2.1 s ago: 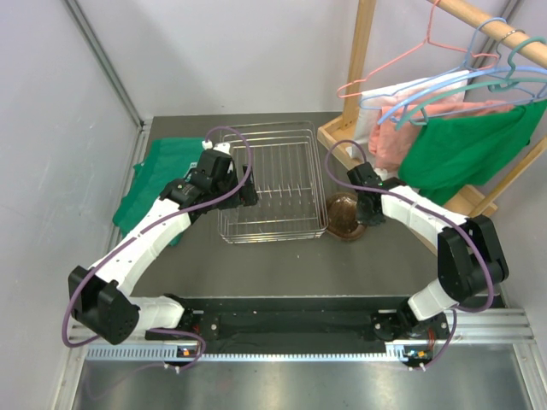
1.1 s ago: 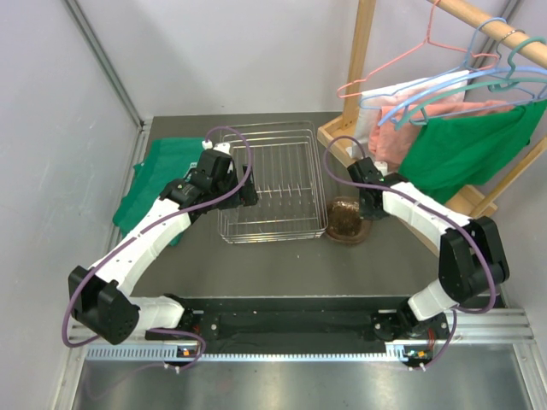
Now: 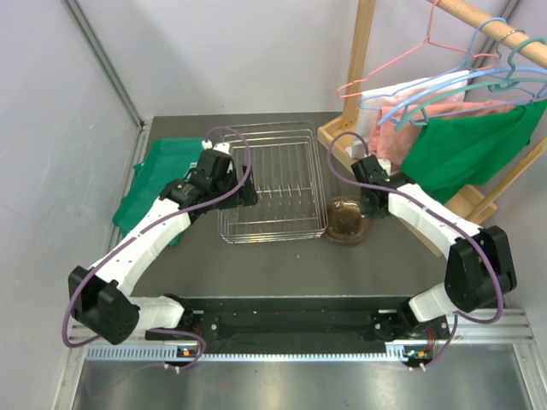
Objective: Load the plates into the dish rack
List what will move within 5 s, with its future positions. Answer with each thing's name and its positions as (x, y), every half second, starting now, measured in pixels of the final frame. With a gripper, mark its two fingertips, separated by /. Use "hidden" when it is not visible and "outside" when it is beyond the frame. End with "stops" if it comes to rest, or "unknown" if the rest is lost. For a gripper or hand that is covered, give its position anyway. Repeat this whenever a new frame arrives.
brown translucent plate: (348, 220) (350, 221) (350, 222) (352, 224) (360, 228) (366, 237) (368, 243) (370, 249) (372, 252) stops
robot's left gripper: (227, 201)/(256, 197) (228, 202)/(257, 198) (231, 203)/(260, 199) (237, 201)/(265, 197) (238, 201)/(265, 198) (240, 201)/(267, 198) (242, 199)/(269, 196) (242, 201)/(269, 197) stops
robot's right gripper: (372, 215)/(372, 215) (376, 206)/(376, 206) (374, 209)/(374, 209) (377, 220)/(377, 220) (384, 222)/(384, 222) (392, 235)/(393, 235) (394, 251)/(394, 251) (388, 251)/(389, 252) (385, 249)/(392, 253) (391, 249)/(402, 257) (387, 259)/(396, 267)

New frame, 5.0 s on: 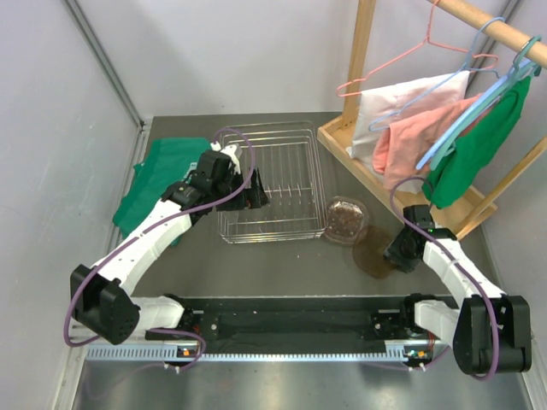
brown translucent plate: (375, 252) (371, 245) (375, 238) (371, 230) (362, 225) (352, 221) (349, 220) (354, 216) (344, 214) (327, 218) (326, 221)
green cloth on hanger: (475, 143) (476, 145) (475, 149) (472, 153) (468, 149) (468, 146) (468, 149) (468, 152) (464, 149) (459, 151) (457, 151)
robot's left gripper: (241, 204)/(268, 201) (241, 204)/(268, 201) (241, 204)/(268, 201) (242, 204)/(268, 201) (243, 203)/(270, 200) (243, 203)/(270, 200) (243, 203)/(270, 200) (243, 202)/(270, 199) (246, 202)/(272, 198) (248, 201)/(274, 198) (272, 199)/(293, 194)
robot's right gripper: (388, 259)/(396, 266) (391, 260)/(391, 260) (399, 250)/(399, 250) (393, 236)/(393, 236) (385, 232)/(385, 232) (374, 227)/(375, 228) (371, 226)/(372, 226) (378, 221)/(378, 221) (364, 218)/(364, 218) (348, 218)/(348, 218) (347, 220)/(347, 220)

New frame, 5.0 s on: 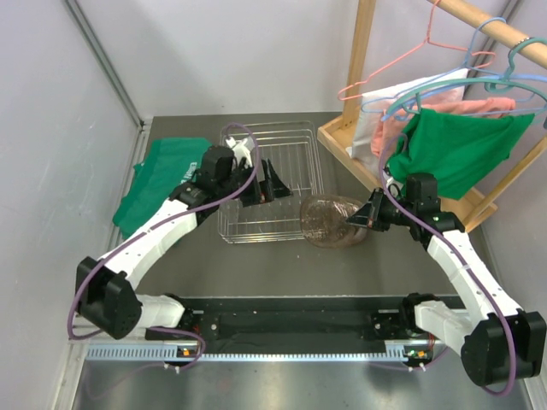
brown translucent plate: (326, 221) (326, 219) (320, 216) (310, 207) (301, 197) (297, 197) (291, 194) (276, 186) (247, 179) (232, 189) (233, 201)
green cloth on hanger: (457, 151) (457, 151) (458, 151) (459, 151) (463, 152) (466, 149) (466, 147) (465, 150) (468, 148) stops
robot's left gripper: (272, 199)/(293, 194) (304, 219)/(321, 217) (308, 215)/(309, 215) (293, 198)/(294, 198) (281, 194)/(283, 194) (279, 193)/(280, 193) (279, 194)/(280, 194) (268, 193)/(270, 193) (229, 177)/(230, 177) (216, 180)/(218, 180) (218, 181)/(219, 181)
robot's right gripper: (347, 220)/(347, 220) (347, 218)/(347, 218) (346, 221)/(352, 223) (338, 230)/(353, 236) (325, 259)/(342, 260) (356, 210)/(383, 215) (377, 220)/(398, 237) (373, 217)/(393, 230) (358, 221)/(378, 227) (350, 219)/(374, 223) (348, 216)/(373, 219)

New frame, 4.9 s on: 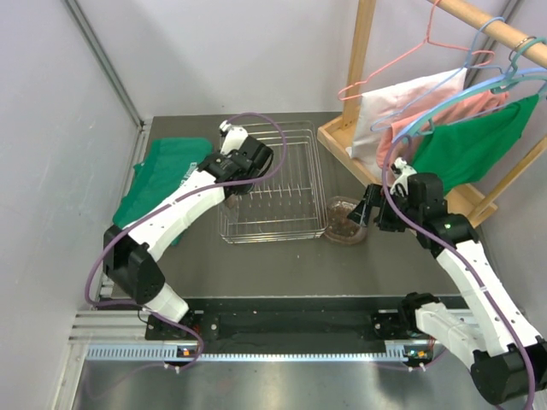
wire dish rack: (272, 183) (272, 183) (272, 183) (272, 183) (272, 183) (272, 183) (272, 183) (272, 183) (266, 183) (256, 184) (254, 184)
robot's left gripper: (218, 180)/(219, 180) (226, 189)/(227, 189) (219, 194)/(242, 194) (224, 183)/(257, 182) (231, 189)/(263, 188) (235, 189)/(267, 189) (235, 192)/(267, 192) (232, 192)/(264, 191) (226, 190)/(258, 188) (215, 189)/(246, 185) (214, 191)/(245, 186)
robot's right gripper: (349, 216)/(373, 219) (348, 214)/(373, 217) (349, 217)/(375, 221) (357, 226)/(379, 231) (354, 233)/(370, 236) (356, 232)/(371, 235) (350, 217)/(368, 219) (347, 214)/(374, 216) (323, 213)/(350, 211) (313, 196)/(341, 194) (305, 159)/(331, 155)

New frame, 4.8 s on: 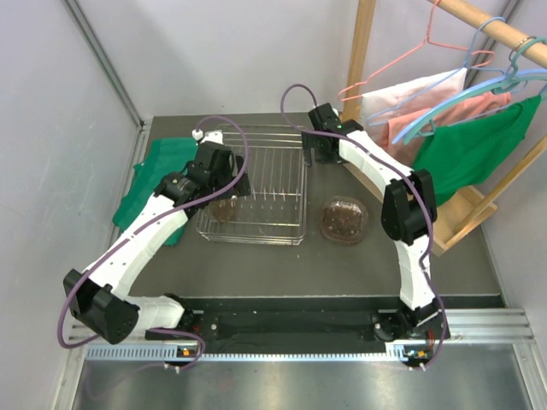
clear plate: (344, 220) (344, 220) (344, 220) (344, 220) (341, 219) (334, 216) (328, 214) (326, 214) (327, 214) stops
brown translucent plate: (344, 220) (344, 220) (344, 220) (344, 220) (341, 219) (334, 216) (328, 214) (326, 214) (327, 215) (329, 216) (330, 218)
robot's right gripper: (310, 165)/(337, 163) (302, 162)/(327, 157) (324, 174)/(353, 169) (330, 228)/(359, 222) (348, 237)/(375, 246) (337, 227)/(362, 236) (322, 222)/(348, 224) (341, 218)/(365, 221) (348, 223)/(354, 223) (353, 222)/(355, 222) (356, 218)/(356, 218)

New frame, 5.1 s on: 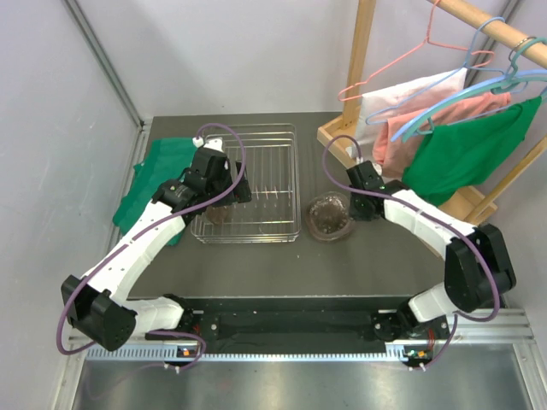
clear plate: (331, 216) (333, 213) (335, 211) (334, 209) (325, 209) (319, 206) (318, 206) (309, 200) (295, 189) (276, 175) (267, 176)
robot's left gripper: (219, 197)/(249, 193) (221, 197)/(252, 192) (227, 196)/(257, 192) (240, 193)/(268, 189) (263, 189)/(287, 183) (290, 198)/(308, 193) (299, 198)/(300, 198) (292, 200)/(293, 199) (273, 184)/(274, 184) (254, 165)/(255, 165) (243, 163)/(244, 163)
robot's right gripper: (356, 217)/(356, 217) (357, 207)/(357, 207) (363, 211)/(363, 211) (362, 210)/(362, 210) (354, 209)/(354, 209) (346, 207)/(346, 207) (345, 206)/(346, 206) (339, 207)/(345, 208) (336, 203)/(358, 209) (342, 207)/(369, 215) (341, 213)/(368, 221)

